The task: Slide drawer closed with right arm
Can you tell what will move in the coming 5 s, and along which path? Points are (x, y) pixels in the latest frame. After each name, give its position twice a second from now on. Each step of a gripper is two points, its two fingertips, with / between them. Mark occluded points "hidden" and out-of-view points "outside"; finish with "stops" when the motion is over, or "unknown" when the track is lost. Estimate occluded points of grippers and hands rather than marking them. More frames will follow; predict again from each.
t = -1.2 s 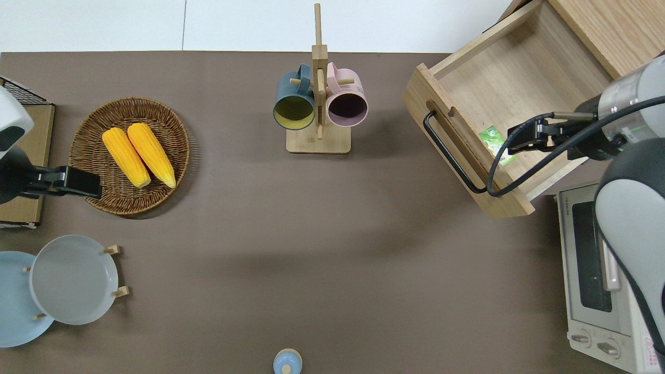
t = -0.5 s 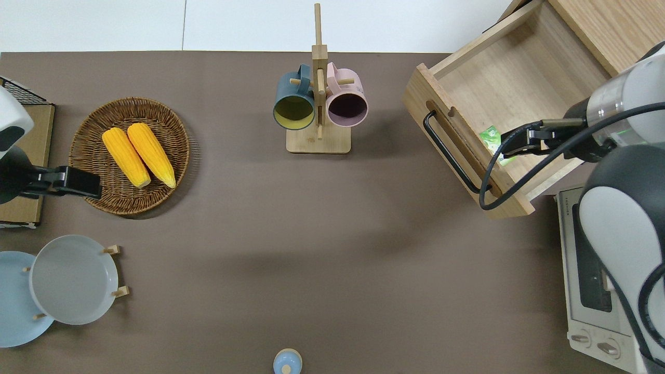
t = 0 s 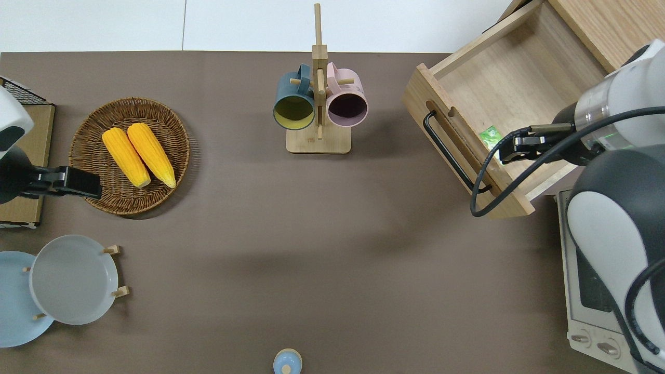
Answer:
wooden drawer with black handle: (523, 107) (523, 107) (523, 107) (523, 107) (523, 107) (523, 107) (523, 107) (523, 107) (523, 107) (531, 101) (562, 80)
right gripper: (500, 144)/(501, 158) (511, 145)/(512, 157) (503, 148)/(504, 160) (457, 159)/(457, 171) (427, 169)/(429, 181) (431, 163)/(437, 173) (439, 155)/(446, 164) (445, 149)/(453, 158) (459, 139)/(466, 149) (472, 130)/(479, 139) (504, 109)/(511, 118)

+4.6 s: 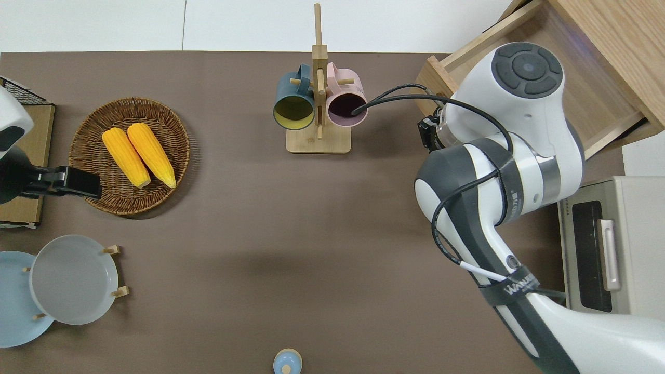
wooden drawer with black handle: (533, 100) (569, 75) (601, 53) (619, 40) (623, 37) (627, 35) stops
right gripper: (475, 128)/(482, 137) (511, 104)/(519, 113) (544, 83)/(551, 92) (560, 72)/(567, 81) (556, 74)/(563, 83) (551, 75)/(558, 84) (528, 90)/(535, 99) (493, 124)/(498, 135) (475, 148)/(476, 161) (465, 153)/(466, 166) (458, 152)/(459, 165)

